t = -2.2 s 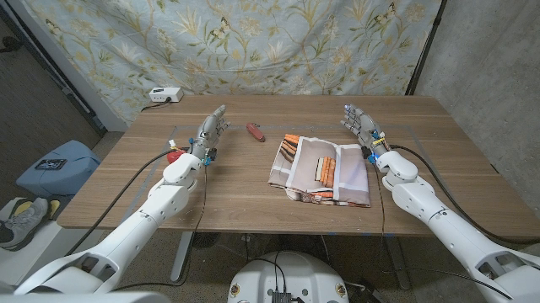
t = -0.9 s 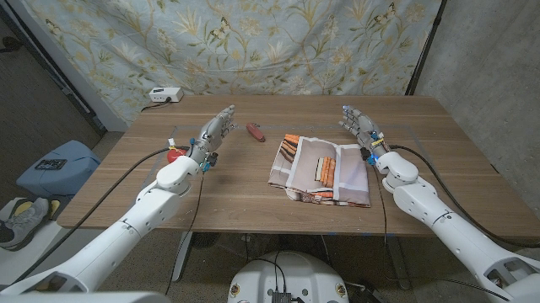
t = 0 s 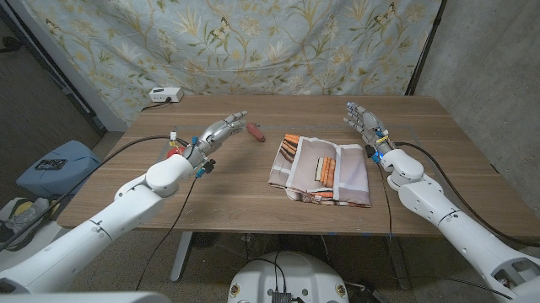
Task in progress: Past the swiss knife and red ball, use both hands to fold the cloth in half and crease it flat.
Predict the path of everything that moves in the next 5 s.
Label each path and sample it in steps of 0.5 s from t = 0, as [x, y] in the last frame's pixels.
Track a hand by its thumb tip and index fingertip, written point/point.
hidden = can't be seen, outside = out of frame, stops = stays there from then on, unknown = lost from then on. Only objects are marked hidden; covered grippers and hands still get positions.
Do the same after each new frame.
left robot hand: [246, 113]/[246, 123] [257, 127]/[257, 124] [265, 141]/[268, 129] [270, 153]/[276, 140] [272, 163]/[279, 149] [272, 169]/[278, 156] [271, 173]/[280, 161] [272, 176]/[281, 165] [273, 178]/[283, 170] [273, 180]/[284, 173] [273, 182]/[284, 175]
right robot hand: [349, 104]/[344, 120] [352, 102]/[346, 118] [354, 100]/[348, 116] [355, 100]/[351, 116] [358, 99]/[354, 115] [359, 97]/[356, 113] [359, 97]/[357, 113] [357, 101]/[357, 115] [355, 105]/[357, 117] [351, 114]/[356, 123] [349, 119]/[356, 127]

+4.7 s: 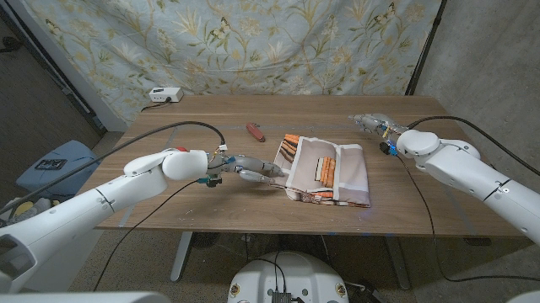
right robot hand: [350, 117]/[356, 125] [349, 121]/[356, 128] [348, 124]/[356, 131] [348, 126]/[355, 133] [349, 128]/[355, 136] [350, 132]/[357, 140] [351, 135]/[359, 143] [352, 136]/[361, 145] [351, 138]/[361, 147] [348, 140]/[360, 148] [346, 143]/[358, 148]

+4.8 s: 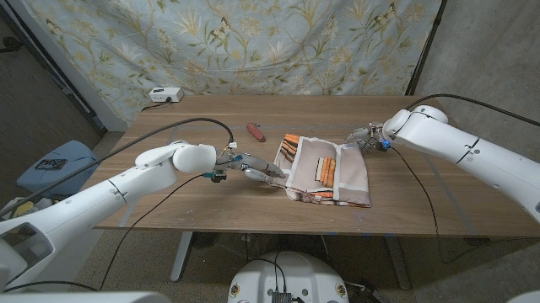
beige and orange patterned cloth: [321, 171] [321, 171] [321, 171] [321, 170] [321, 169] [319, 168] [318, 167] [317, 166] [315, 165] [312, 164] [310, 163]
right robot hand: [346, 141]/[359, 148] [345, 146]/[357, 148] [343, 147]/[353, 147] [341, 146]/[349, 145] [336, 142]/[344, 142] [330, 139]/[338, 138] [324, 135]/[331, 134] [320, 132]/[327, 131] [317, 128]/[324, 127] [314, 123]/[320, 122] [308, 121]/[316, 120]

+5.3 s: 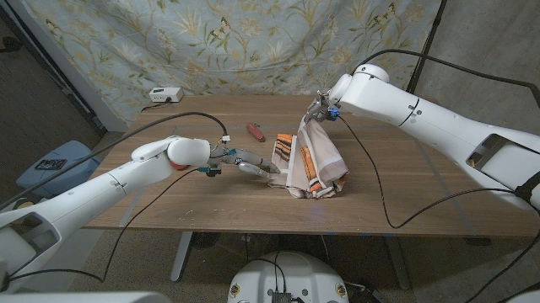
beige and orange patterned cloth: [309, 162] [306, 161] [303, 160] [300, 160] [297, 160] stops
left robot hand: [269, 176]/[280, 173] [269, 175]/[280, 172] [270, 174]/[281, 171] [270, 174]/[281, 171] [271, 174]/[282, 170] [271, 174]/[282, 170] [271, 174]/[282, 170] [272, 174]/[282, 170] [272, 172]/[280, 167] [271, 163]/[277, 157] [268, 155]/[274, 150]
right robot hand: [305, 120]/[312, 120] [298, 120]/[305, 118] [292, 120]/[300, 118] [284, 122]/[292, 121] [276, 124]/[284, 123] [269, 128]/[278, 128] [265, 132]/[274, 133] [263, 133]/[272, 136] [262, 132]/[272, 136] [264, 132]/[274, 136] [266, 130]/[274, 136]

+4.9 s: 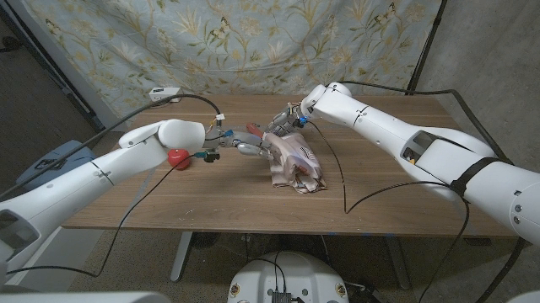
left robot hand: [268, 156]/[273, 150] [265, 152]/[278, 150] [269, 148]/[285, 147] [273, 149]/[290, 150] [273, 157]/[289, 158] [272, 165]/[286, 165] [270, 171]/[281, 170] stops
right robot hand: [266, 130]/[274, 136] [267, 130]/[273, 137] [268, 128]/[274, 136] [267, 127]/[274, 135] [266, 126]/[275, 134] [266, 125]/[277, 132] [269, 122]/[280, 129] [272, 118]/[282, 126] [275, 117]/[285, 125] [276, 123]/[287, 127] [273, 130]/[287, 132]

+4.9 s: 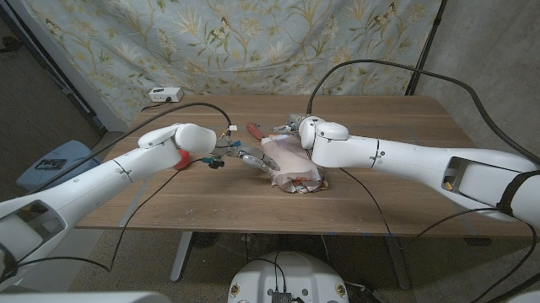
left robot hand: [268, 170]/[279, 169] [269, 169]/[280, 169] [269, 169]/[280, 168] [269, 169]/[280, 168] [268, 168]/[278, 167] [266, 167]/[276, 166] [265, 166]/[274, 165] [264, 163]/[274, 163] [263, 159]/[275, 160] [262, 154]/[274, 157] [259, 148]/[270, 152]
right robot hand: [273, 129]/[287, 131] [272, 136]/[286, 136] [271, 136]/[286, 136] [270, 132]/[284, 132] [271, 133]/[283, 133] [273, 138]/[283, 136] [276, 143]/[283, 140] [276, 147]/[286, 143] [276, 149]/[289, 146] [272, 144]/[288, 141] [272, 138]/[288, 136]

